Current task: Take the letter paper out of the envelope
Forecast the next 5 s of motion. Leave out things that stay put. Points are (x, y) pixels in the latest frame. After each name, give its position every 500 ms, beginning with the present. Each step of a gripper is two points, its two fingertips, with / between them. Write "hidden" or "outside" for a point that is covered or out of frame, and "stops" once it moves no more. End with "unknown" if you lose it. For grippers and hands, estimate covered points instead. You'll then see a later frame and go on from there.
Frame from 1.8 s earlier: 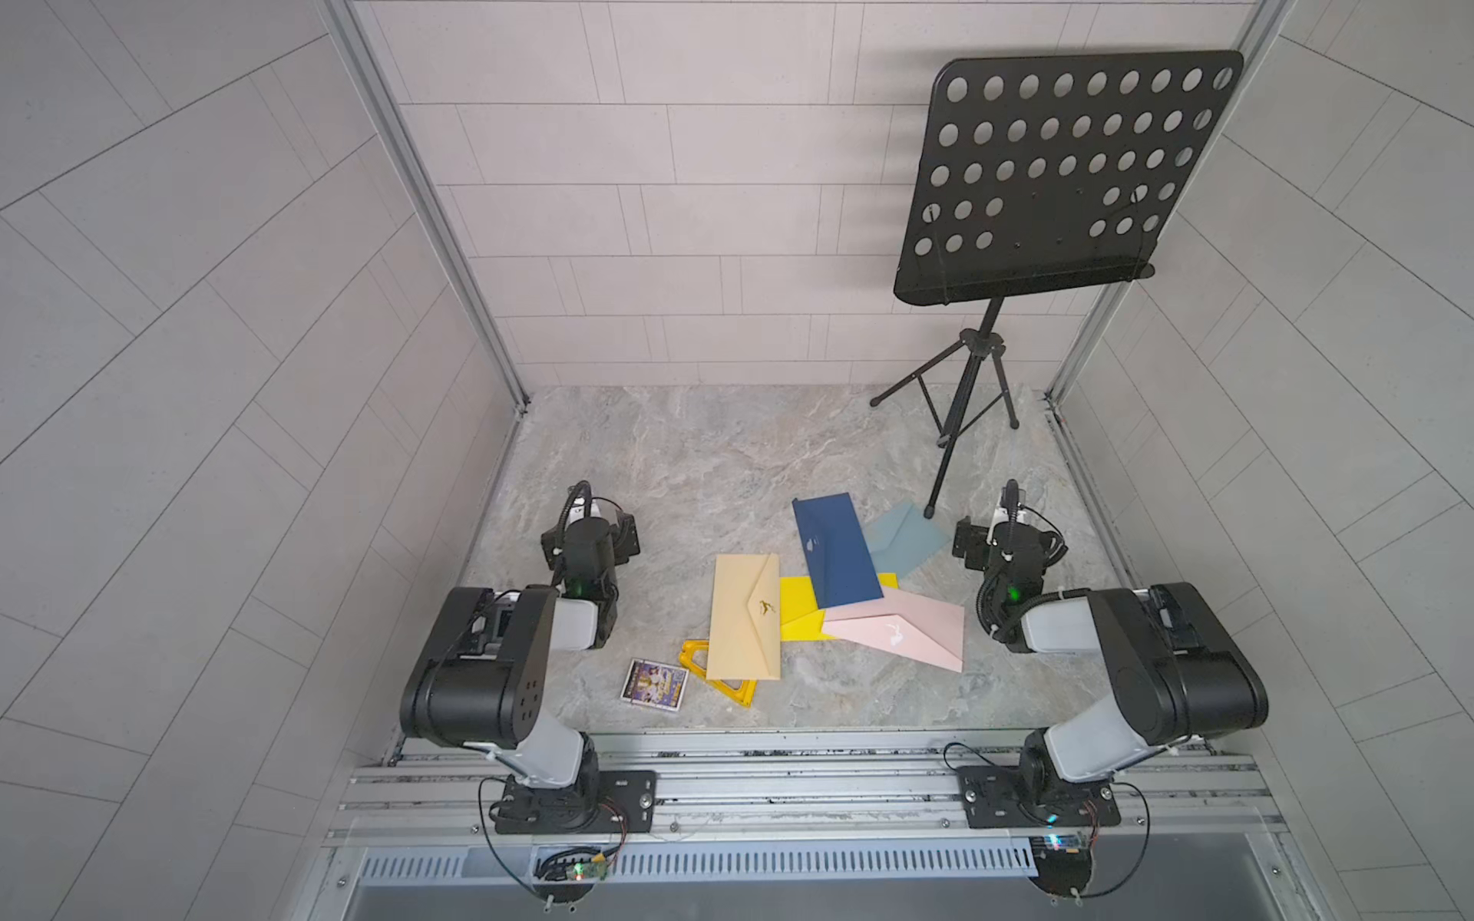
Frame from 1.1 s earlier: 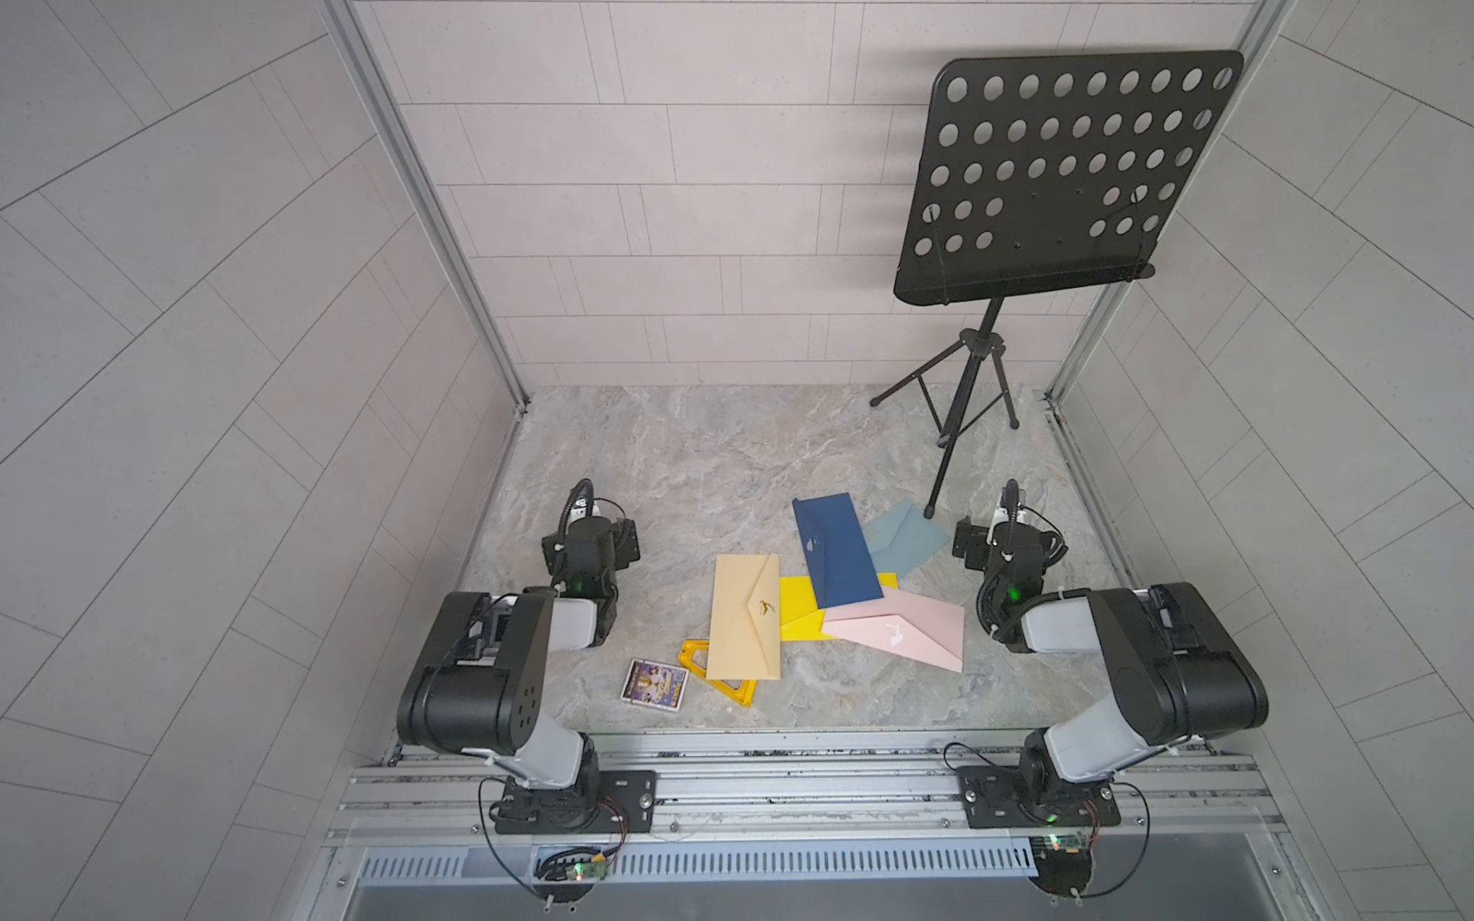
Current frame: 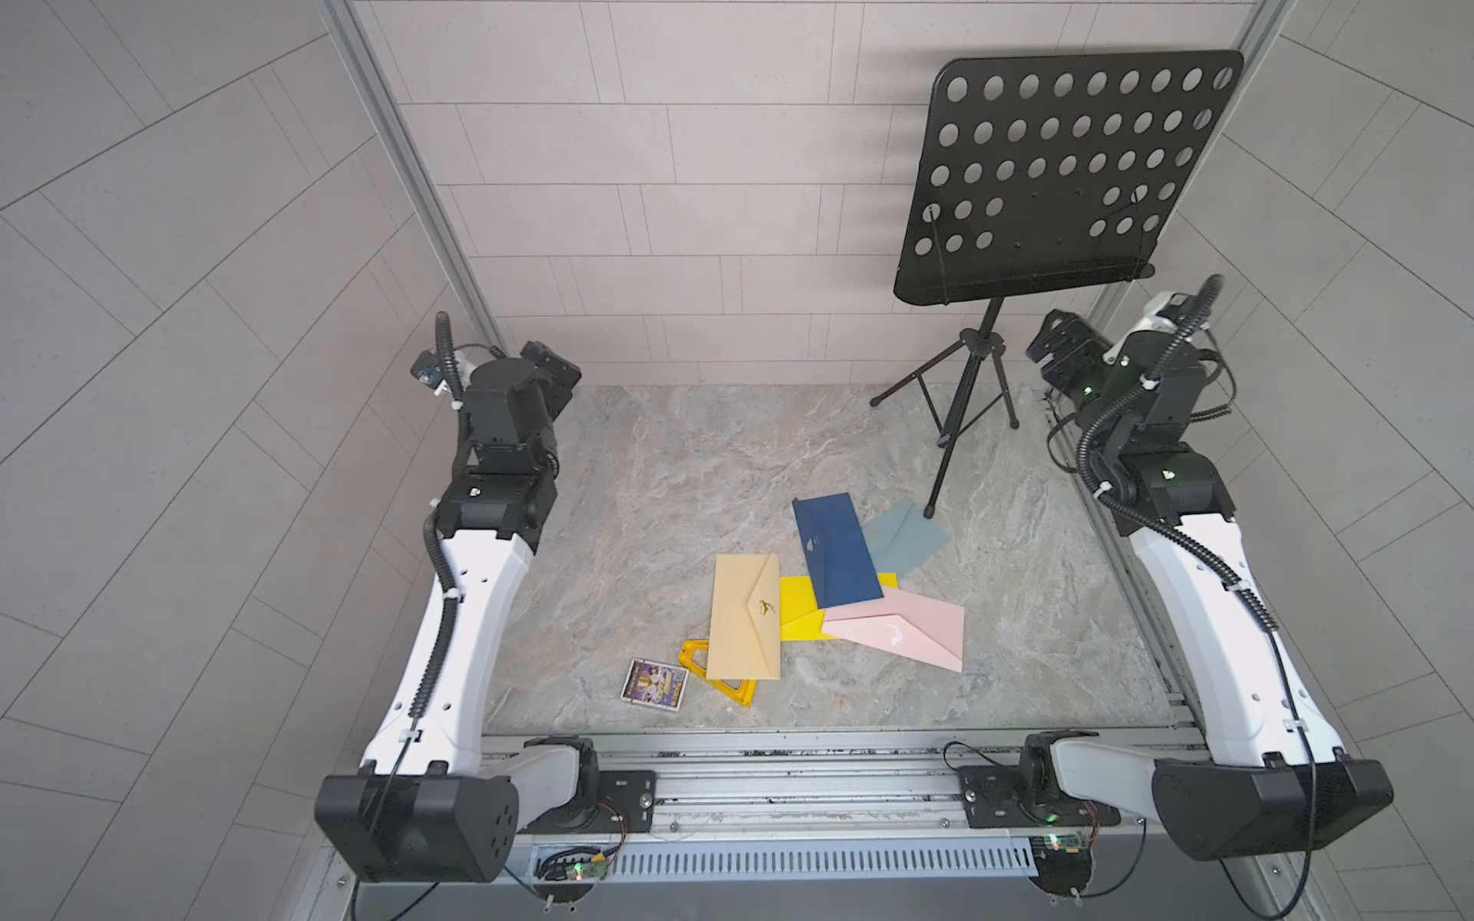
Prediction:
tan envelope: (746, 617) (746, 617) (746, 617) (746, 617) (746, 617) (749, 611) (764, 597) (771, 573) (776, 530) (769, 507) (777, 496)
left gripper: (534, 345)/(578, 373) (672, 493)/(691, 523) (677, 576)/(686, 606) (685, 583)/(691, 611) (692, 589)/(696, 614) (693, 587)/(698, 612) (706, 556)/(718, 581) (716, 523)/(737, 550) (735, 504)/(755, 530) (748, 495)/(753, 504) (756, 484)/(759, 493)
right gripper: (1029, 352)/(1055, 313) (887, 490)/(891, 458) (771, 617)/(758, 576) (740, 616)/(728, 579) (715, 614)/(705, 584) (719, 604)/(713, 590) (755, 588)/(752, 579) (799, 564)/(797, 555) (813, 534)/(813, 527) (808, 518)/(808, 511) (807, 512)/(807, 505)

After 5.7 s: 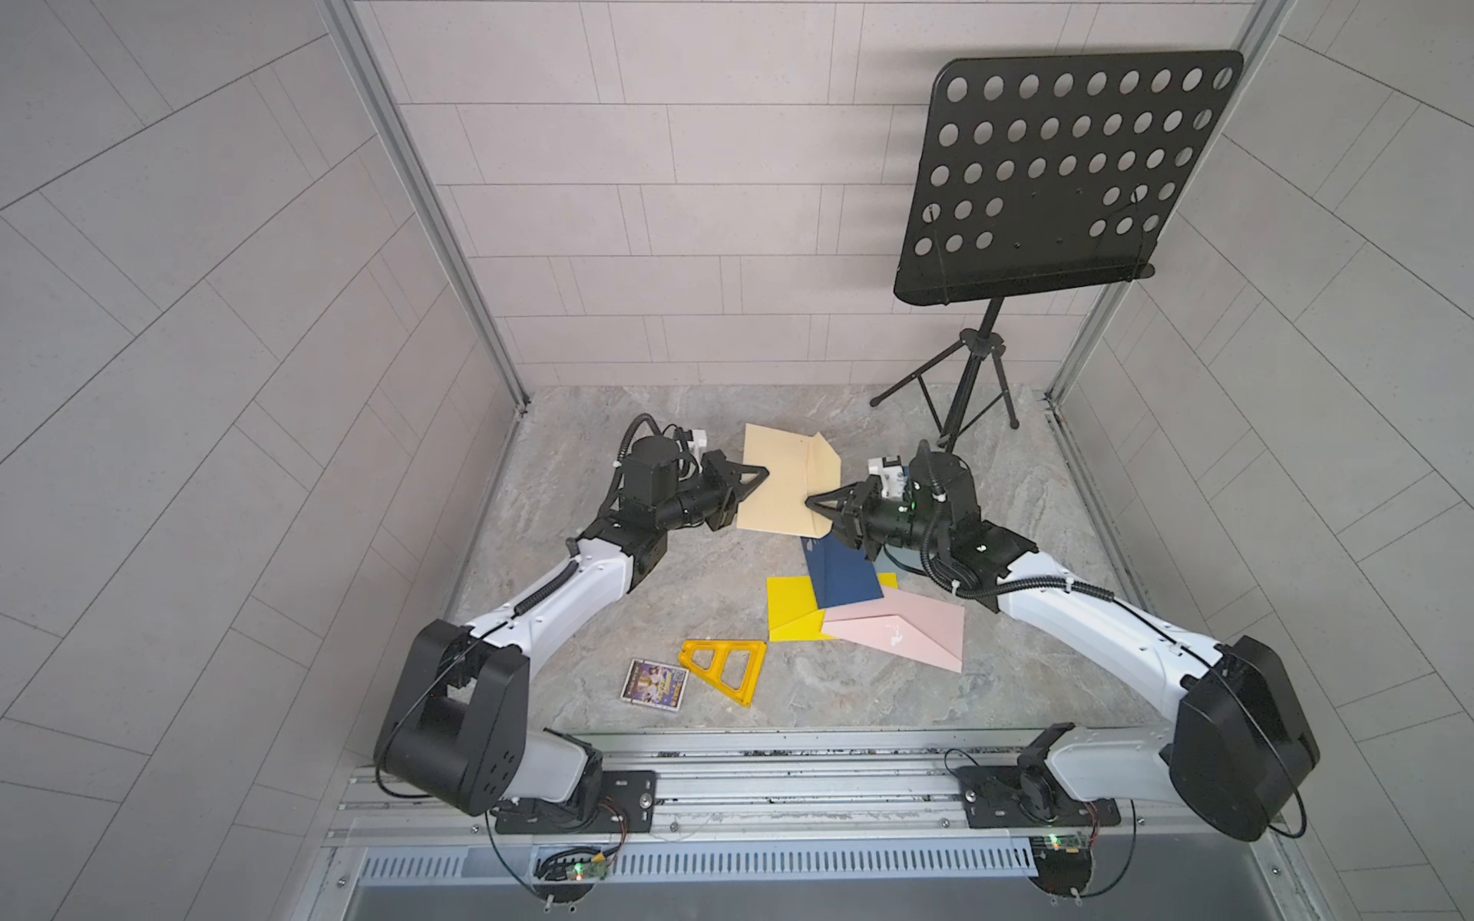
tan envelope: (788, 481) (792, 479) (795, 479) (813, 483) (831, 487) (850, 490) (850, 486) (854, 490) (859, 497) (850, 495) (841, 497)
left gripper: (767, 470)/(767, 477) (769, 470)/(769, 477) (769, 470)/(769, 477) (799, 459)/(799, 466) (829, 448)/(829, 455) (859, 437)/(859, 444) (861, 444)/(859, 451) (859, 454)/(857, 460) (848, 460)/(843, 470) (831, 463)/(827, 474) (815, 463)/(811, 477)
right gripper: (806, 504)/(806, 497) (813, 507)/(813, 500) (815, 507)/(815, 500) (836, 507)/(836, 500) (857, 508)/(857, 501) (877, 509)/(877, 502) (873, 504)/(875, 497) (873, 509)/(875, 502) (875, 509)/(875, 502) (866, 516)/(868, 509) (859, 518)/(859, 511)

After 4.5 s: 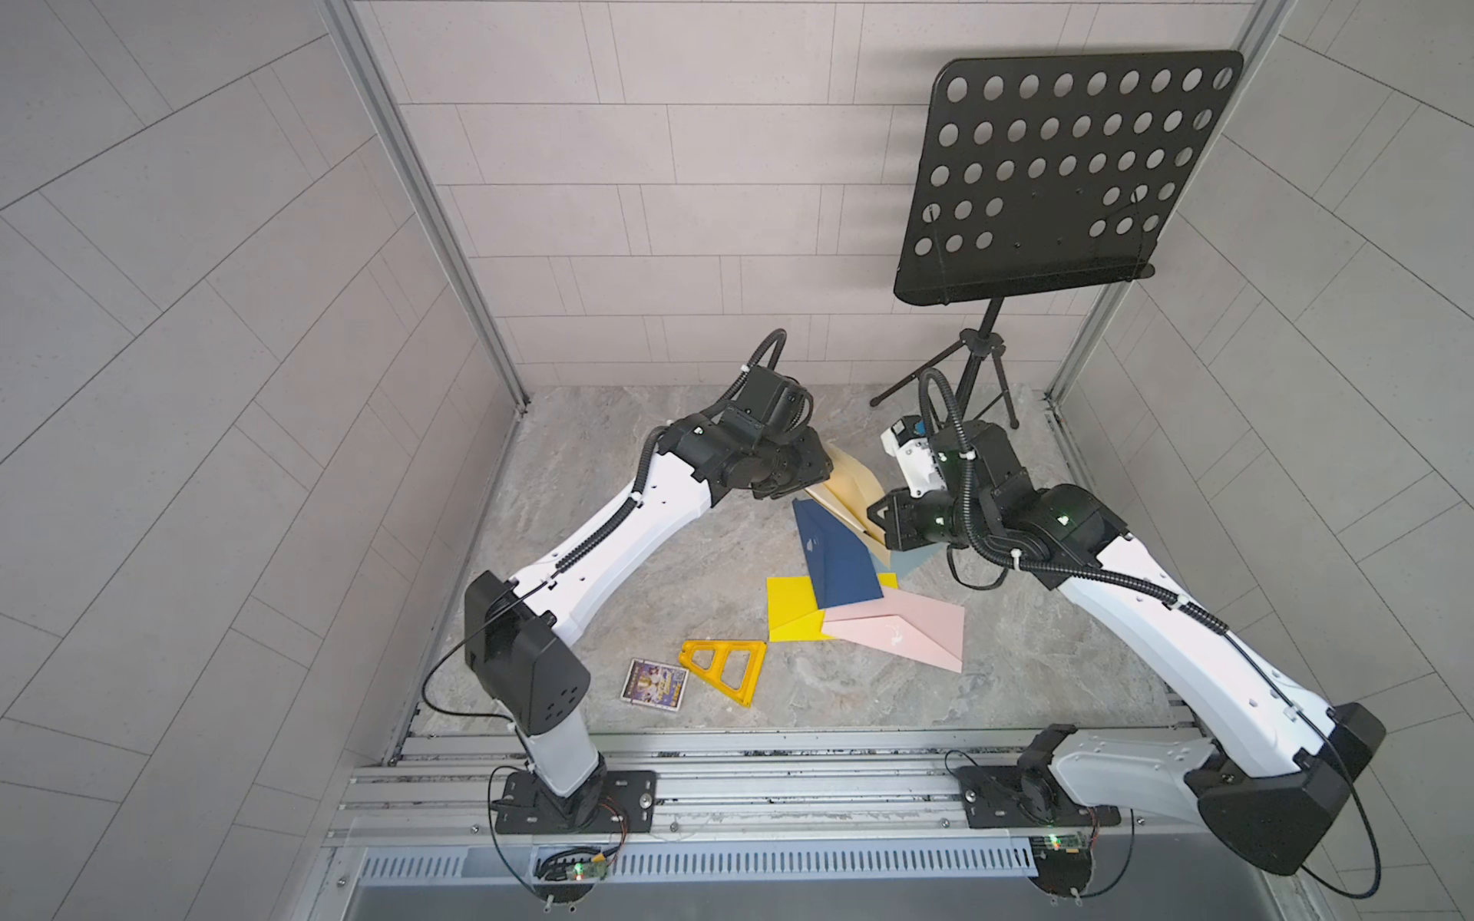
tan envelope: (850, 495) (841, 497) (838, 497) (838, 500) (834, 504) (836, 511) (860, 500) (873, 486) (854, 454) (838, 433) (808, 442)
cream letter paper: hidden hidden hidden hidden hidden hidden hidden (825, 444) (762, 525) (746, 527) (744, 527)
left gripper: (831, 463)/(827, 474) (815, 463)/(811, 477) (811, 465)/(806, 479) (813, 467)/(808, 481) (813, 477)/(808, 488) (815, 474)/(811, 481) (819, 434)/(818, 441) (783, 403)/(783, 410) (730, 486)/(730, 495) (716, 490)/(716, 500) (712, 488)/(712, 497)
right gripper: (866, 516)/(868, 509) (859, 518)/(859, 511) (854, 518)/(854, 511) (859, 520)/(859, 513) (854, 523)/(854, 516) (852, 523)/(852, 516) (872, 516)/(872, 507) (880, 509)/(882, 500) (852, 470)/(854, 463) (838, 444)/(841, 437) (841, 449)/(845, 437)

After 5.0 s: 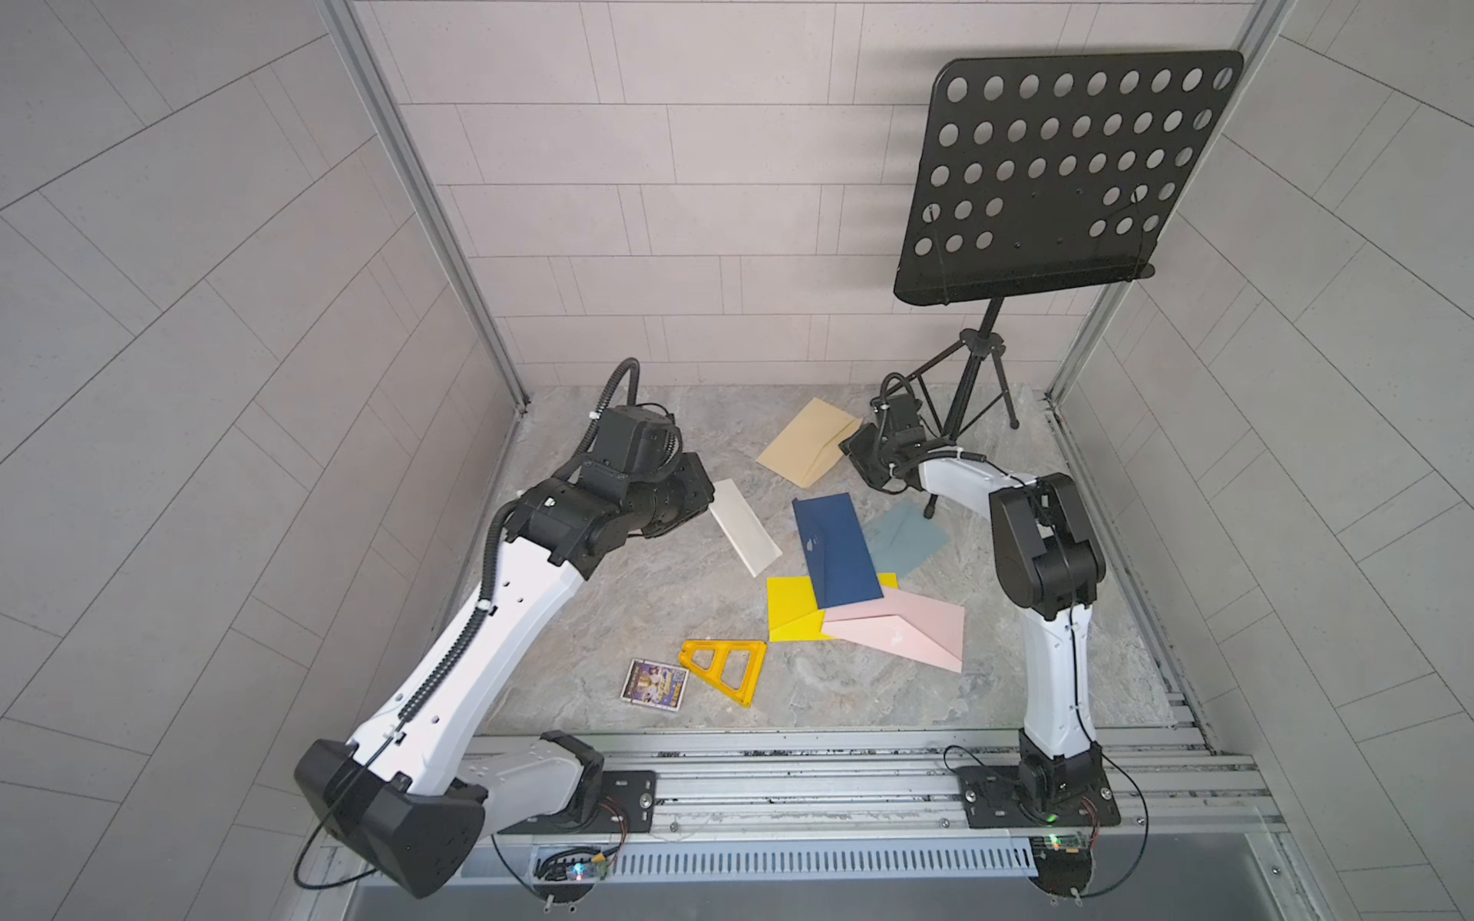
cream letter paper: (744, 527) (756, 515) (803, 461) (830, 447) (836, 447) (847, 446) (868, 440) (887, 435) (873, 467) stops
left gripper: (712, 488)/(712, 497) (727, 476)/(727, 484) (766, 423)/(766, 430) (793, 412)/(791, 419) (799, 412)/(797, 419) (811, 413)/(807, 423) (822, 419)/(813, 442) (811, 398)/(790, 456) (813, 412)/(797, 472) (819, 445)/(801, 493) (824, 460)/(805, 501)
right gripper: (841, 449)/(845, 437) (876, 468)/(864, 437) (894, 490)/(879, 454) (872, 489)/(864, 452) (861, 481)/(855, 444) (860, 476)/(848, 444) (854, 460)/(852, 451) (877, 467)/(877, 458) (873, 511)/(877, 502) stops

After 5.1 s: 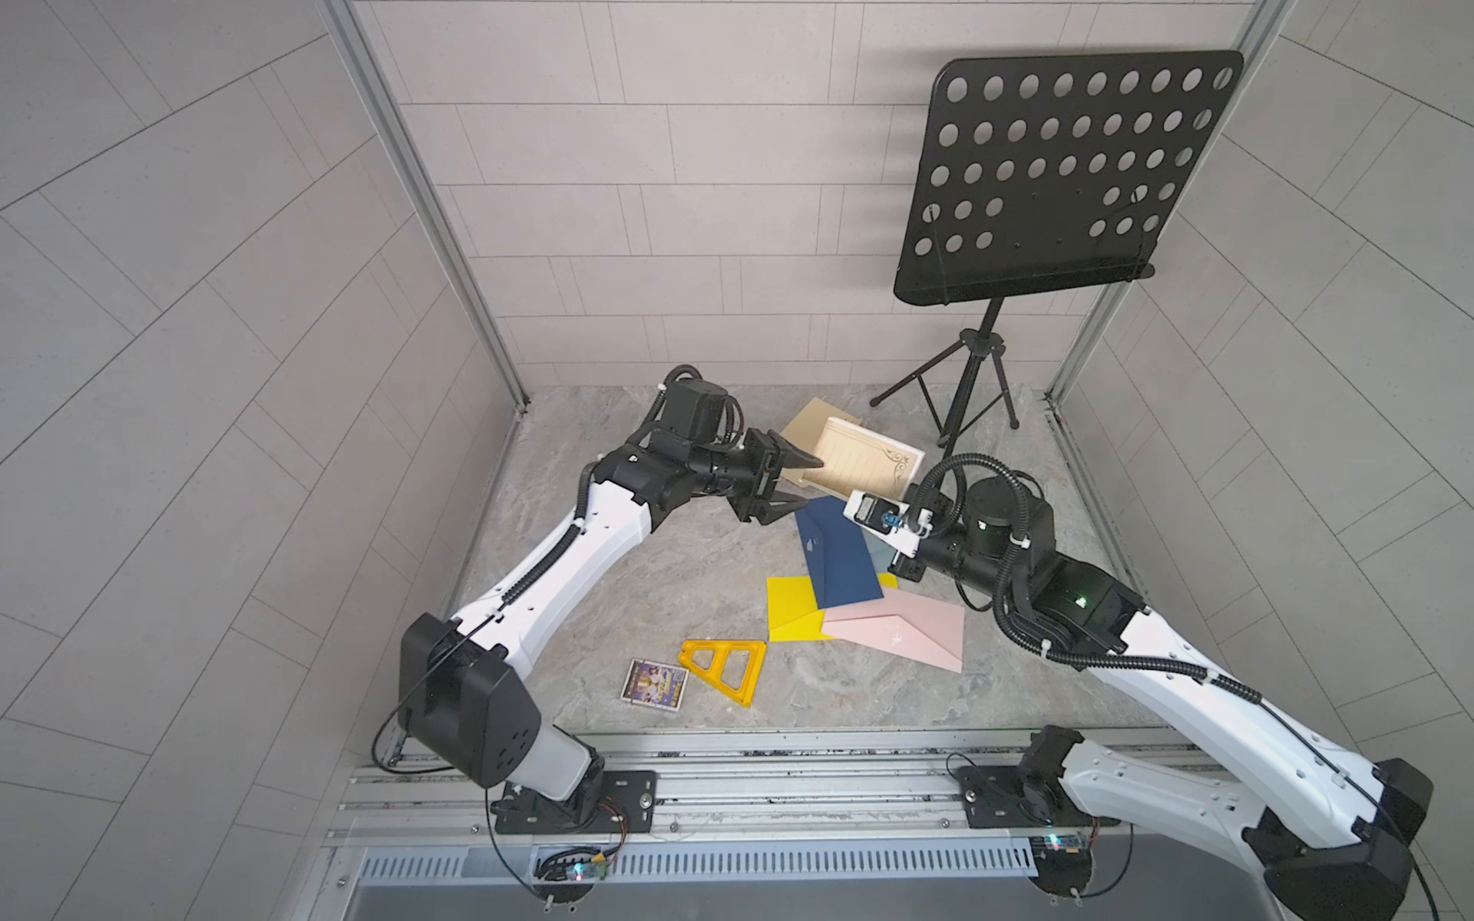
cream letter paper: (864, 467) (857, 472) (844, 477) (824, 448) (819, 424) (831, 425) (845, 431) (873, 440) (963, 481) (989, 479) (983, 478)
left gripper: (825, 463)/(806, 502) (822, 469)/(813, 491) (820, 459)/(817, 466) (802, 421)/(801, 428) (795, 395)/(794, 402) (807, 395)/(805, 402) (820, 401)/(818, 408) (829, 398)/(808, 433) (825, 446)/(806, 470) (839, 491)/(821, 512) (842, 500)/(822, 520)
right gripper: (866, 511)/(871, 502) (866, 509)/(871, 500) (869, 514)/(875, 502) (880, 508)/(906, 490) (888, 459)/(909, 444) (877, 431)/(885, 422) (857, 433)/(864, 426) (882, 444)/(887, 437) (970, 482)/(974, 475) (994, 474)/(998, 467) (990, 478)/(995, 471)

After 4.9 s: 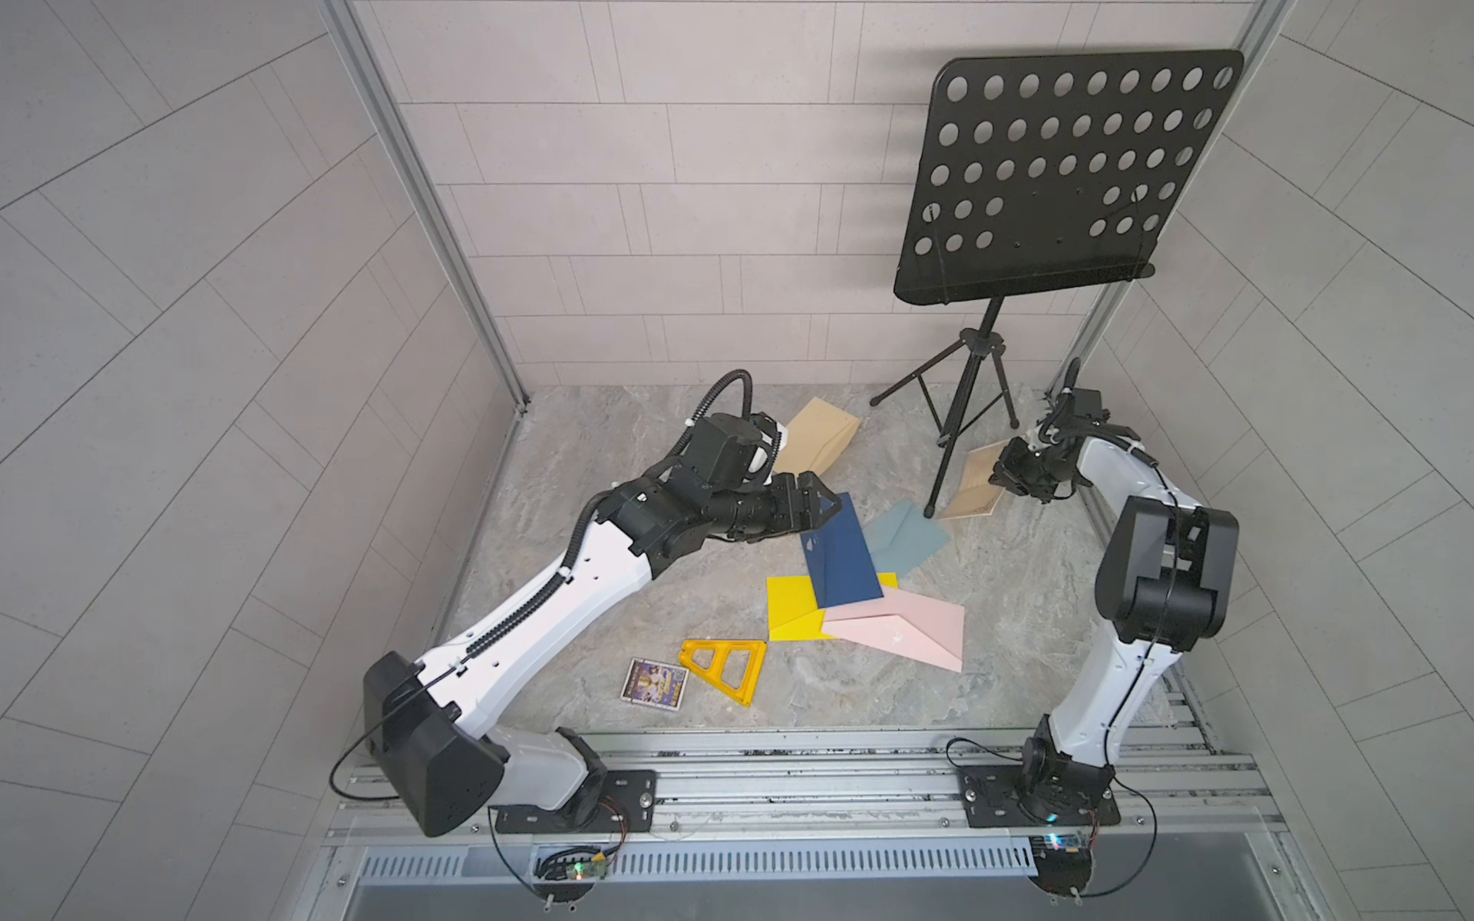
dark blue envelope: (836, 550) (836, 550) (836, 550) (836, 550) (836, 550) (836, 550) (836, 550) (838, 557) (844, 535) (846, 490) (847, 437)
left gripper: (841, 500)/(822, 520) (838, 500)/(819, 521) (827, 500)/(813, 523) (823, 499)/(806, 522) (811, 508)/(769, 538) (828, 507)/(769, 541) (825, 522)/(778, 545) (813, 525)/(804, 536) (815, 500)/(807, 509) (812, 468)/(806, 477) (808, 435)/(803, 444)
right gripper: (990, 479)/(995, 472) (993, 478)/(996, 470) (997, 481)/(999, 472) (996, 478)/(1006, 450) (1004, 453)/(1017, 425) (920, 533)/(921, 508) (934, 569)/(927, 544) (935, 573)/(928, 548) (931, 575)/(923, 552) (913, 551)/(907, 525) (889, 518)/(887, 487)

